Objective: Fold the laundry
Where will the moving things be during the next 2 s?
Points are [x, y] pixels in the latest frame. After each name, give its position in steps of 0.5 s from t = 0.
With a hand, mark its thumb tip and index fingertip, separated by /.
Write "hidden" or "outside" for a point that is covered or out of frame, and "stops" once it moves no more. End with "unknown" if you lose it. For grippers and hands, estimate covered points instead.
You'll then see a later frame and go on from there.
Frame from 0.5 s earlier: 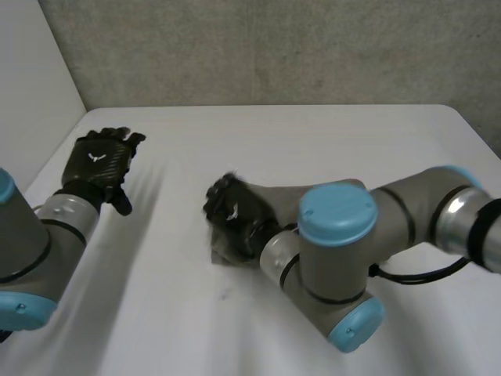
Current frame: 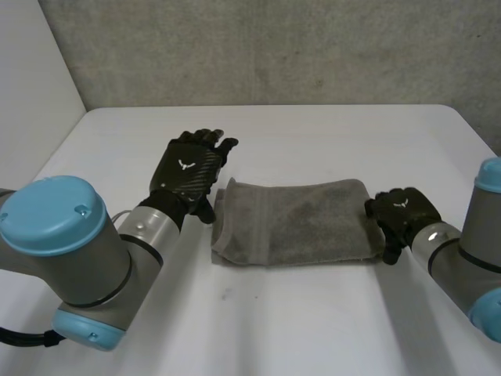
left hand: [209, 220]/[236, 142] [205, 226]/[229, 146] [204, 230]/[229, 150] stops
right hand: [388, 261]/[368, 211] [376, 221]/[366, 201] [383, 261]/[371, 233] [375, 241]/[368, 217] [368, 221]/[364, 201]

